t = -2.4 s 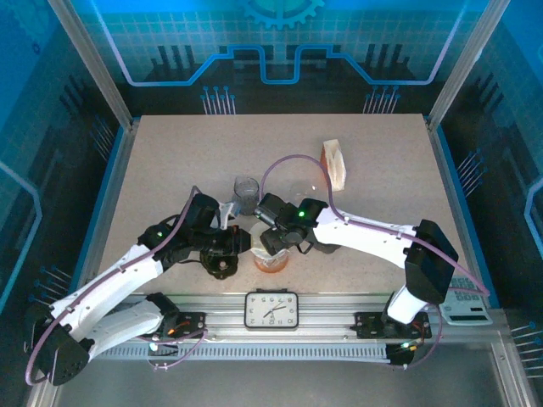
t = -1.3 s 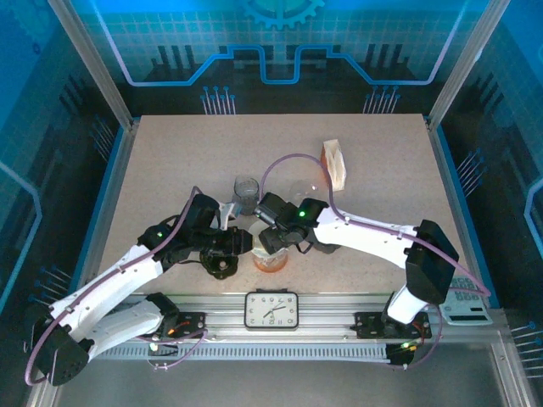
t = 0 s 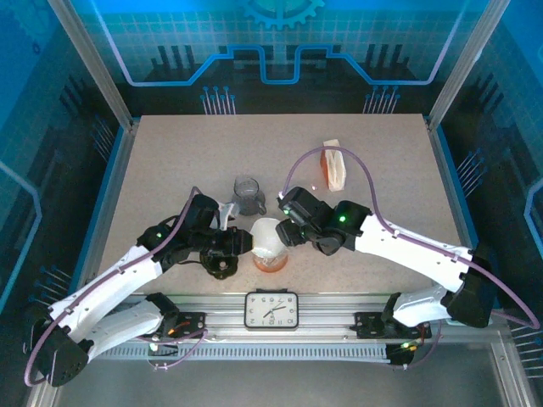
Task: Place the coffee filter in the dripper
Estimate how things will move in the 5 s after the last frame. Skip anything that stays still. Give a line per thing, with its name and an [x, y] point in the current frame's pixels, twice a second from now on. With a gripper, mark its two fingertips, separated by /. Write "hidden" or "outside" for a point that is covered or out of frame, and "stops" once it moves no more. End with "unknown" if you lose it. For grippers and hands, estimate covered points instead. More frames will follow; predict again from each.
robot's left gripper: [249, 245]/[255, 244] [249, 245]/[255, 244] [249, 246]/[254, 246] [249, 246]/[254, 246] [250, 245]/[255, 245] [250, 246]/[255, 245] [249, 246]/[256, 246] [246, 245]/[258, 244] [237, 234]/[252, 233] [217, 222]/[234, 217] [218, 211]/[231, 204]
robot's right gripper: [284, 230]/[299, 222] [285, 230]/[286, 229] [279, 232]/[296, 222] [268, 237]/[286, 227] [269, 244]/[287, 233] [268, 243]/[286, 233] [282, 223]/[303, 213] [293, 227]/[314, 218] [304, 229]/[326, 221] [317, 243]/[337, 236] [317, 257]/[336, 250]

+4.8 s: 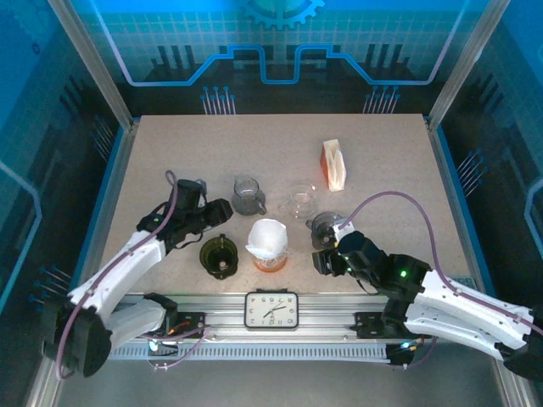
white paper coffee filter: [267, 239] [267, 239] [267, 239] [267, 239] [267, 239] [267, 239] [262, 235] [258, 231] [251, 225] [239, 213] [226, 201]
orange glass server with clear dripper: [270, 250] [270, 250] [270, 250] [270, 250] [270, 250] [270, 250] [265, 246] [261, 242] [255, 237] [244, 226] [232, 214]
gray glass pitcher: [248, 196] [248, 196] [248, 196] [249, 195] [243, 202] [232, 213] [225, 212] [217, 211] [208, 210] [195, 207] [182, 204]
robot's left gripper: [214, 217]/[228, 210] [227, 190]/[239, 184] [230, 189]/[237, 186] [233, 191]/[234, 191] [227, 196]/[227, 196] [216, 207]/[217, 207] [213, 206]/[213, 206] [203, 204]/[204, 204] [188, 206]/[188, 206] [167, 206]/[167, 205] [155, 206]/[156, 206]
robot's right gripper: [316, 253]/[336, 245] [316, 258]/[335, 251] [317, 259]/[336, 251] [319, 261]/[337, 254] [310, 267]/[327, 259] [294, 270]/[307, 263] [285, 269]/[296, 263] [278, 267]/[288, 262] [264, 254]/[273, 250] [246, 240]/[255, 236] [235, 225]/[244, 223]

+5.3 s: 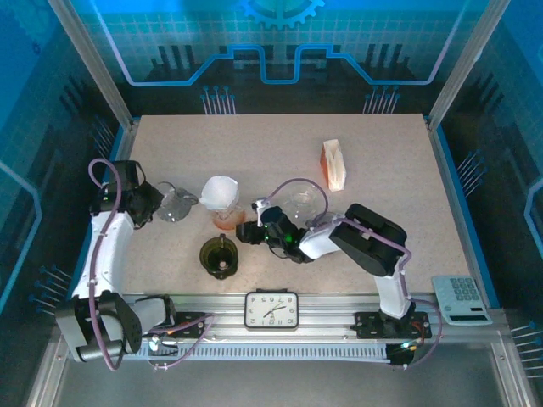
gray glass pitcher: [174, 202] [205, 191] [247, 182] [266, 230] [275, 250] stops
gray glass dripper: [327, 232] [327, 232] [327, 232] [327, 232] [327, 232] [327, 232] [327, 232] [328, 231] [317, 232] [296, 235] [278, 237]
robot's left gripper: [154, 203]/[154, 203] [154, 165]/[155, 165] [226, 177]/[226, 177] [261, 232]/[261, 232] [265, 240]/[265, 240] [258, 239]/[272, 240] [242, 220]/[270, 221] [218, 225]/[245, 225] [214, 226]/[240, 226] [209, 226]/[235, 226] [208, 226]/[235, 227]
robot's right gripper: [237, 227]/[249, 224] [258, 232]/[270, 228] [302, 227]/[316, 223] [327, 238]/[343, 234] [328, 241]/[344, 237] [325, 245]/[342, 241] [342, 230]/[357, 233] [341, 229]/[344, 230] [345, 220]/[345, 221] [299, 222]/[300, 222] [294, 229]/[294, 228]

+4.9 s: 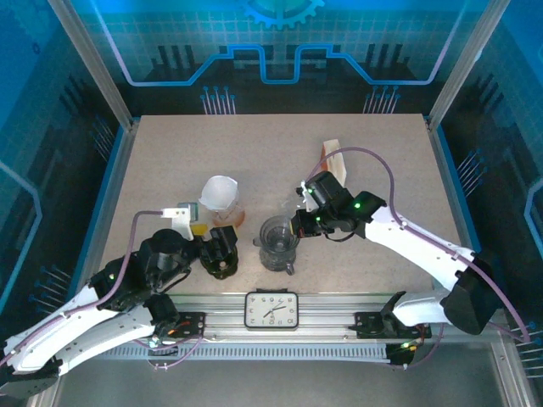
robot's right gripper: [294, 229]/[294, 228] [289, 229]/[295, 228] [292, 216]/[309, 214] [322, 170]/[334, 170] [326, 153]/[333, 152] [324, 155]/[332, 154] [326, 152]/[332, 152] [327, 152]/[332, 151] [328, 154]/[333, 153] [330, 154]/[331, 154] [334, 152]/[334, 152]

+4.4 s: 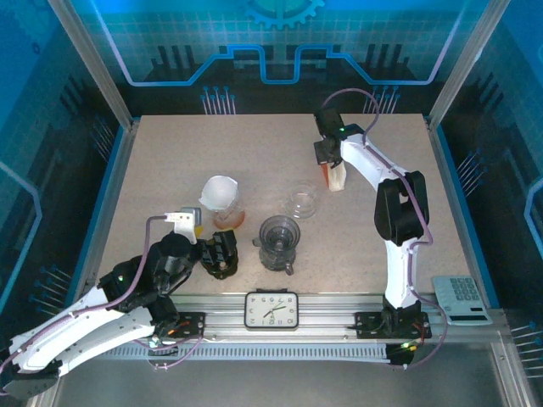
white paper coffee filter: [333, 165] [329, 169] [324, 174] [318, 186] [308, 220] [295, 234] [286, 233] [277, 234] [278, 232] stops
robot's left gripper: [204, 227]/[233, 230] [204, 227]/[233, 230] [204, 227]/[233, 230] [203, 232]/[231, 233] [203, 235]/[231, 235] [206, 236]/[234, 236] [209, 237]/[236, 238] [220, 236]/[246, 239] [243, 238]/[265, 244] stops
robot's right gripper: [330, 155]/[331, 155] [333, 153]/[334, 153] [336, 153]/[336, 153] [329, 177]/[329, 177] [316, 211]/[316, 211] [299, 220]/[299, 220] [293, 217]/[294, 217] [290, 219]/[290, 219] [290, 220]/[291, 220] [289, 220]/[291, 219] [293, 219]/[307, 214]

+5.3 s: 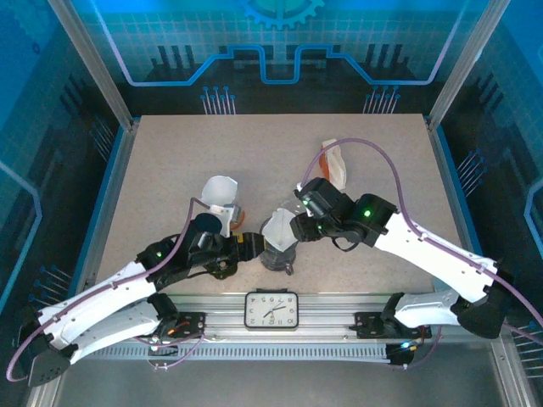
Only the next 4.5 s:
robot's left gripper: [245, 238]/[264, 240] [244, 237]/[263, 239] [240, 236]/[260, 236] [249, 231]/[266, 231] [246, 234]/[263, 234] [245, 236]/[261, 237] [242, 231]/[263, 232] [252, 223]/[275, 226] [248, 220]/[269, 222] [247, 220]/[268, 221]
robot's right gripper: [297, 226]/[311, 220] [298, 226]/[309, 221] [298, 226]/[305, 223] [298, 227]/[305, 223] [294, 228]/[309, 222] [294, 232]/[308, 226] [291, 230]/[307, 223] [289, 229]/[306, 222] [290, 231]/[307, 224] [282, 225]/[301, 217]

